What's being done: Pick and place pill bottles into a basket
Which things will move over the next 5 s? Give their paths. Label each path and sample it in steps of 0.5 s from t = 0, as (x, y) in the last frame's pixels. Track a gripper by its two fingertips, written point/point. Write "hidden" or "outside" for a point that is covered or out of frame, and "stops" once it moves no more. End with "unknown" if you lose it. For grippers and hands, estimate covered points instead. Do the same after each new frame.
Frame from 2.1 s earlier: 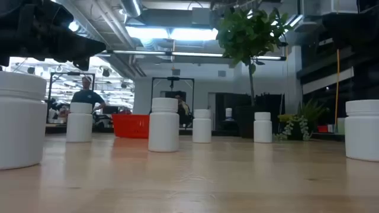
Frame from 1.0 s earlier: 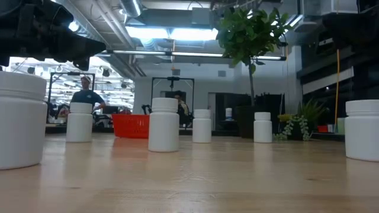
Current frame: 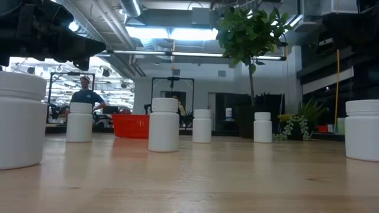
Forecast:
robot's left gripper: (106, 48)/(105, 48) (106, 48)/(105, 47) (106, 48)/(105, 48) (106, 48)/(105, 48) (106, 48)/(105, 47) (106, 48)/(105, 48) (110, 56)/(110, 55) (109, 58)/(109, 57) (120, 57)/(120, 57) (126, 59)/(126, 58) (127, 62)/(127, 61)
robot's right gripper: (330, 19)/(329, 19) (330, 19)/(329, 19) (330, 19)/(329, 19) (330, 19)/(329, 19) (330, 19)/(329, 20) (329, 22)/(328, 22) (312, 41)/(311, 42) (303, 49)/(302, 50) (286, 41)/(286, 41) (278, 49)/(278, 49) (278, 63)/(279, 69)

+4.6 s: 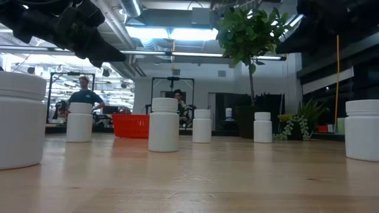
robot's right gripper: (278, 52)/(277, 53) (279, 68)/(279, 73) (282, 92)/(283, 95) (282, 113)/(282, 115) (282, 124)/(282, 126) (285, 128)/(286, 129) (280, 135)/(282, 135) (271, 143)/(273, 139) (261, 146)/(264, 142) (258, 143)/(263, 140) (256, 145)/(262, 142)

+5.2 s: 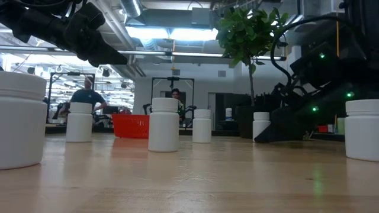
white pill bottle: (262, 127) (261, 127) (258, 124) (254, 112) (252, 93) (244, 56) (245, 38) (224, 33) (213, 27) stops
robot's left gripper: (127, 63)/(127, 61) (127, 62)/(127, 61) (127, 63)/(127, 61) (127, 63)/(127, 61) (128, 62)/(127, 60) (129, 58)/(128, 55) (133, 32)/(129, 24) (146, 40)/(143, 30) (174, 25)/(173, 15) (184, 27)/(184, 15) (202, 24)/(203, 11)
robot's right gripper: (255, 145)/(261, 142) (255, 144)/(259, 141) (254, 143)/(257, 141) (247, 125)/(249, 125) (247, 108)/(247, 109) (237, 67)/(235, 70) (243, 47)/(240, 52) (220, 44)/(218, 49) (208, 37)/(206, 43) stops

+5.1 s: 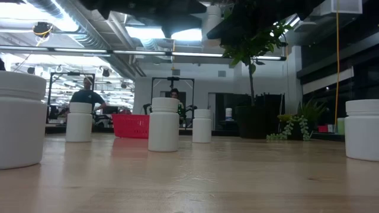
white pill bottle: (212, 27) (212, 26) (212, 26) (212, 26) (212, 26) (212, 25) (202, 22) (176, 36) (165, 50) (154, 65) (143, 79)
robot's left gripper: (205, 23)/(206, 10) (214, 25)/(217, 14) (216, 20)/(218, 8) (215, 21)/(217, 11) (216, 20)/(217, 12) (216, 18)/(217, 11) (206, 15)/(206, 8) (181, 30)/(180, 25) (153, 44)/(154, 41) (150, 62)/(153, 60) (146, 74)/(149, 73)
robot's right gripper: (208, 38)/(206, 43) (208, 38)/(206, 43) (209, 38)/(206, 43) (208, 38)/(206, 43) (208, 38)/(206, 43) (208, 36)/(206, 43) (214, 25)/(211, 33) (225, 37)/(224, 39) (236, 60)/(236, 60) (236, 68)/(236, 68) (234, 69)/(234, 69)

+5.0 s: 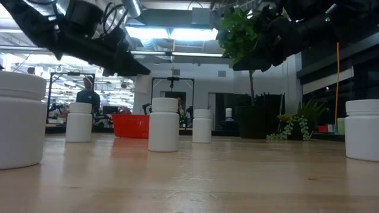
white pill bottle: (143, 79) (140, 95) (138, 110) (137, 120) stops
robot's left gripper: (146, 74)/(149, 73) (152, 95)/(154, 94) (156, 106)/(159, 105) (157, 111)/(160, 111) (156, 111)/(159, 111) (155, 113)/(159, 113) (154, 114)/(158, 114) (154, 114)/(158, 115) (154, 113)/(159, 113) (156, 109)/(160, 109) (157, 88)/(160, 86)

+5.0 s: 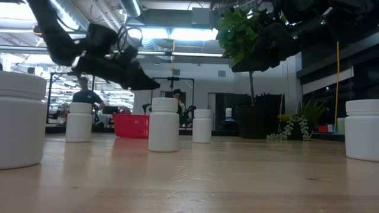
robot's left gripper: (157, 88)/(160, 86) (144, 79)/(143, 77) (135, 59)/(132, 57) (88, 65)/(86, 58) (39, 59)/(31, 43) (56, 65)/(50, 59) (61, 64)/(55, 58) (68, 66)/(63, 58) (68, 95)/(64, 97) (82, 101)/(80, 103) (82, 103)/(79, 105)

